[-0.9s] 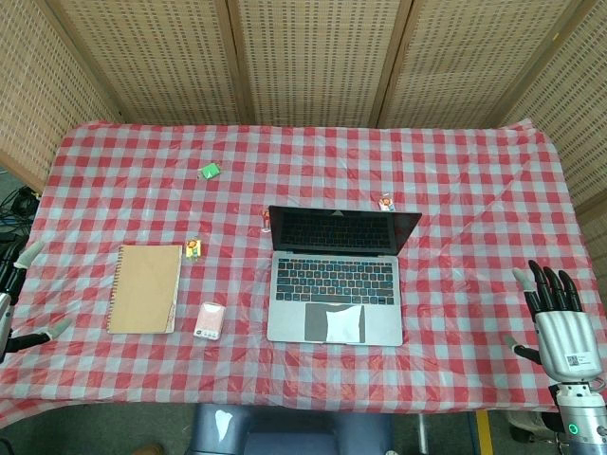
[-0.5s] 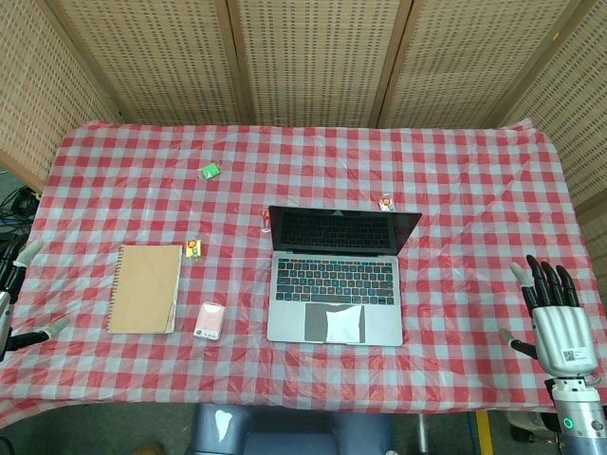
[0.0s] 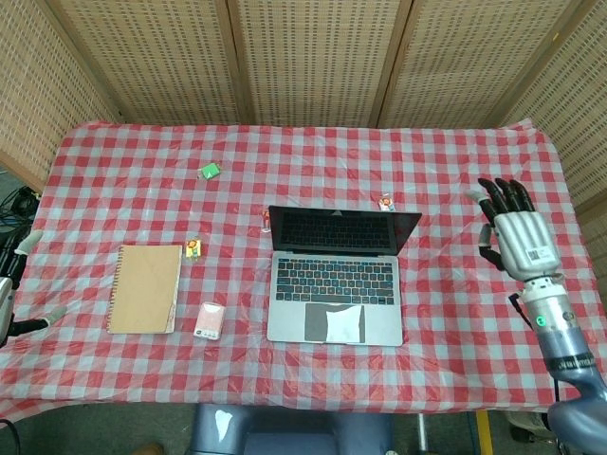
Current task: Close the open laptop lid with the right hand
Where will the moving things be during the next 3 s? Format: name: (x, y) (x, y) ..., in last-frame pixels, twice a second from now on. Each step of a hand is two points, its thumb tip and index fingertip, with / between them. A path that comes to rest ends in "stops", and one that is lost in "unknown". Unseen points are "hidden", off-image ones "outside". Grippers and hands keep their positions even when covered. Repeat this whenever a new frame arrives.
silver laptop: (337, 275) (337, 275) (337, 280) (335, 294) stops
left robot hand: (66, 308)/(42, 231) (71, 304)/(50, 228) (73, 305)/(54, 230) (76, 305)/(57, 230) (79, 306)/(62, 232) (83, 308)/(70, 233) (88, 310)/(77, 234)
right robot hand: (487, 225)/(467, 192) (404, 181)/(379, 176) (392, 214)/(371, 207) (381, 248)/(365, 244) (384, 289)/(370, 290) (392, 319)/(379, 318) (403, 342)/(391, 339)

